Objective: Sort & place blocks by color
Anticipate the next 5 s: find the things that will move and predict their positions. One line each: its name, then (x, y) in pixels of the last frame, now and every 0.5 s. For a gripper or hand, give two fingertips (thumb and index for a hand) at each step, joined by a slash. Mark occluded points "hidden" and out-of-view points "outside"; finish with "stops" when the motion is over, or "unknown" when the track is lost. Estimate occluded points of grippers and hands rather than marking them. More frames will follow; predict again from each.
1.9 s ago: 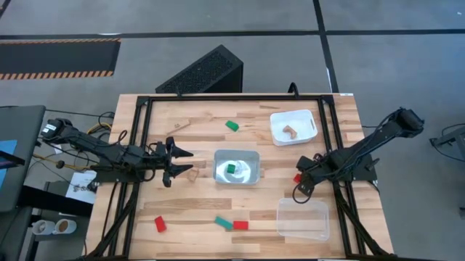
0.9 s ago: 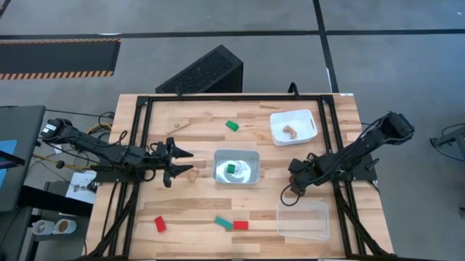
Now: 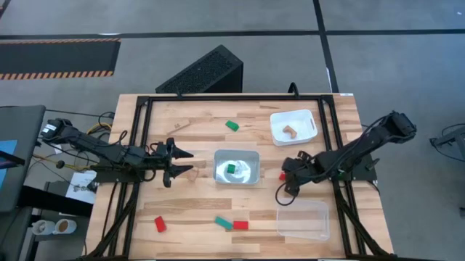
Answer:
small red cube: (283, 176) hidden hidden (291, 192) (293, 217) stops
clear plastic container: (303, 219) (303, 219) (303, 219) (303, 219) (302, 220) (300, 224) (299, 228) stops
robot's left gripper: (194, 156)/(193, 166) (194, 156)/(193, 166) (194, 156)/(193, 166) (194, 157)/(194, 167) (194, 157)/(194, 166) (194, 157)/(194, 166) (194, 158)/(195, 167) (195, 154)/(198, 161) (187, 146)/(192, 152) (183, 126)/(189, 132) (176, 123)/(184, 131)
robot's right gripper: (285, 180)/(289, 169) (280, 181)/(286, 166) (283, 177)/(285, 170) (292, 198)/(292, 192) (292, 220)/(292, 212) (293, 225)/(293, 214) (279, 202)/(278, 192) (252, 176)/(252, 168) (246, 170)/(246, 163) (244, 162)/(245, 155) (244, 161)/(245, 155)

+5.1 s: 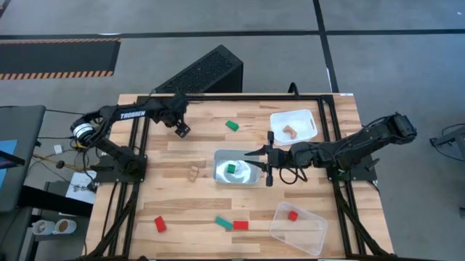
long wooden block: (178, 126) (178, 126) hidden (206, 141) (205, 148) (203, 154) (203, 155) (203, 155) (216, 145) (236, 137) (271, 131)
robot's left gripper: (173, 121)/(182, 129) (170, 125)/(178, 133) (182, 126)/(184, 129) (208, 131)/(208, 134) (206, 153)/(206, 157) (206, 159)/(205, 163) (205, 162)/(205, 167) (204, 165)/(204, 175) (203, 162)/(203, 173) stops
robot's right gripper: (244, 161)/(245, 155) (244, 161)/(245, 155) (244, 157)/(245, 151) (244, 158)/(244, 151) (224, 162)/(226, 146) (199, 163)/(200, 146) (197, 163)/(197, 157) (199, 161)/(199, 156) (211, 149)/(212, 143) (227, 141)/(229, 136) (270, 111)/(275, 108)

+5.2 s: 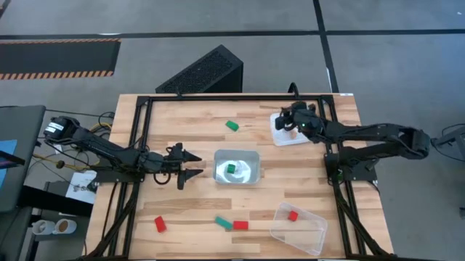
robot's left gripper: (202, 160)/(204, 170) (202, 159)/(204, 169) (201, 154)/(204, 165) (205, 154)/(208, 164) (216, 167)/(217, 178) (215, 179)/(215, 191) (184, 199)/(186, 207) (167, 221)/(170, 229) (157, 222)/(158, 231) (166, 216)/(164, 224) (173, 217)/(169, 226)
robot's right gripper: (281, 107)/(287, 105) (280, 114)/(288, 111) (274, 119)/(280, 115) (268, 135)/(271, 129) (262, 128)/(266, 122) (255, 120)/(258, 114) (254, 113)/(256, 106) (240, 111)/(243, 104) (234, 123)/(237, 115) (244, 137)/(246, 130) (248, 150)/(249, 143)

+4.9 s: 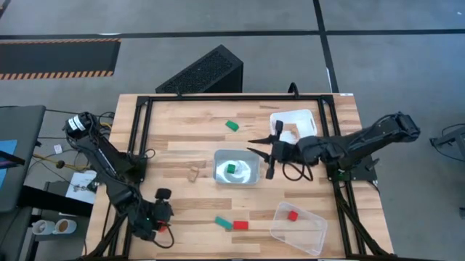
red rectangular block: (160, 224) hidden hidden hidden (183, 207) (186, 184) (195, 170) (217, 180) (251, 202) (270, 212) (270, 215)
robot's left gripper: (174, 217)/(171, 225) (170, 220)/(161, 232) (165, 224)/(156, 233) (167, 222)/(163, 226) (185, 213)/(184, 218) (186, 171)/(187, 176) (199, 168)/(199, 174) (218, 175)/(217, 180) (256, 202)/(254, 207) (275, 212)/(272, 217) (275, 215)/(272, 220)
robot's right gripper: (247, 148)/(249, 141) (248, 152)/(250, 145) (248, 149)/(250, 142) (247, 141)/(249, 134) (245, 136)/(247, 130) (245, 138)/(247, 131) (246, 147)/(248, 141) (252, 164)/(254, 157) (277, 172)/(280, 165) (286, 173)/(289, 166) (284, 170)/(288, 163)

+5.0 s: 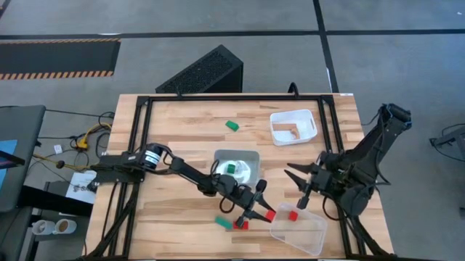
red rectangular block: (270, 215) (275, 226) (281, 226) (293, 223) stops
robot's left gripper: (275, 215)/(272, 220) (281, 227)/(278, 232) (283, 224)/(279, 232) (289, 211)/(280, 226) (275, 203)/(270, 213) (264, 194)/(262, 200) (244, 154)/(244, 159) (228, 124)/(232, 133) (223, 114)/(228, 125) (228, 119)/(232, 130) (232, 119)/(232, 131)
robot's right gripper: (284, 170)/(288, 163) (284, 170)/(287, 163) (284, 171)/(288, 164) (285, 172)/(288, 165) (287, 171)/(290, 164) (287, 170)/(290, 164) (282, 164)/(286, 158) (275, 158)/(279, 152) (272, 153)/(276, 147) (271, 157)/(274, 151) (271, 156)/(274, 150)

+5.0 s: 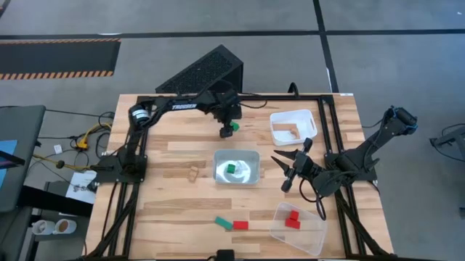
human hand: outside outside outside outside (389, 52)/(391, 59) (372, 33)/(374, 40) outside outside outside outside outside
robot's left gripper: (232, 119)/(232, 131) (232, 119)/(229, 130) (234, 122)/(231, 131) (234, 122)/(231, 131) (234, 123)/(231, 132) (236, 124)/(232, 133) (229, 117)/(227, 123) (220, 121)/(220, 121) (207, 134)/(207, 134) (207, 140)/(207, 140) (207, 140)/(207, 140)
robot's right gripper: (271, 156)/(274, 150) (271, 154)/(274, 148) (271, 157)/(274, 151) (270, 155)/(274, 149) (270, 154)/(274, 148) (270, 153)/(273, 147) (271, 153)/(275, 147) (259, 146)/(263, 141) (238, 127)/(242, 121) (230, 130)/(235, 120) (234, 131)/(239, 122)

